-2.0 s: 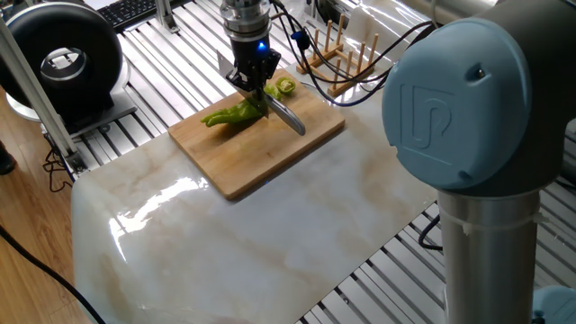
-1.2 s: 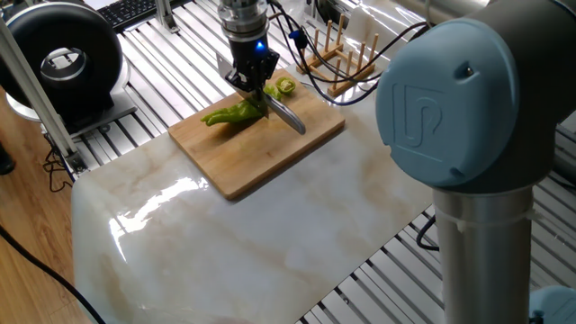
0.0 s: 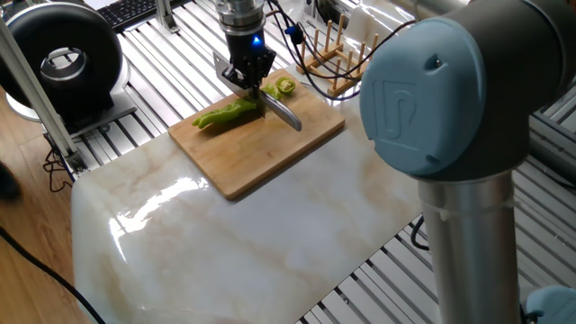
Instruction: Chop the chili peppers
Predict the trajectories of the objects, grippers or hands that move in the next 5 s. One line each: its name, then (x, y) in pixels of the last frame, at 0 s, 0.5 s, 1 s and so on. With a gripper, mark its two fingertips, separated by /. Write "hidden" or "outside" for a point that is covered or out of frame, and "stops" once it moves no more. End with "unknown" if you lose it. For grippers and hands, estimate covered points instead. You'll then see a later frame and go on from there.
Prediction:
steel cleaver: (257, 95) (255, 92) (252, 88) (248, 85) (241, 88) stops
gripper: (253, 98)/(254, 98) (252, 94)/(252, 94) (249, 90)/(250, 89) (245, 84)/(245, 84) (237, 87)/(238, 87) (236, 94)/(237, 94) (238, 96)/(239, 95) stops

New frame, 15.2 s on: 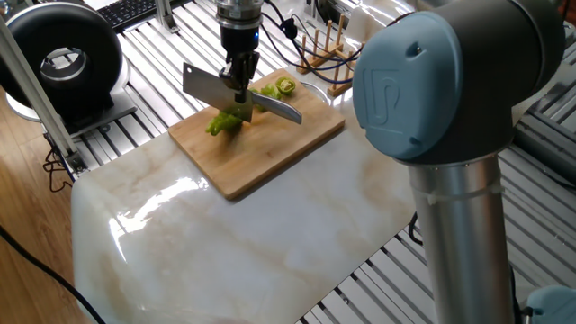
steel cleaver: (234, 95) (234, 95) (234, 95) (234, 94) (236, 94) (238, 94) (243, 93) (248, 93) stops
gripper: (239, 102)/(239, 102) (239, 102)/(240, 102) (240, 102)/(240, 102) (239, 101)/(239, 101) (240, 101)/(241, 101) (240, 100)/(241, 100) (245, 99)/(245, 99) (250, 100)/(251, 99) stops

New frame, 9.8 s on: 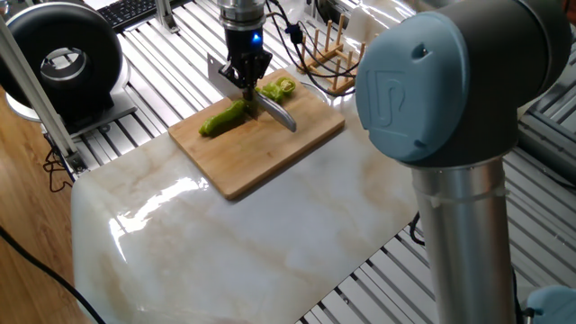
green chili pepper: (224, 118) (217, 115) (216, 115) (214, 114) stops

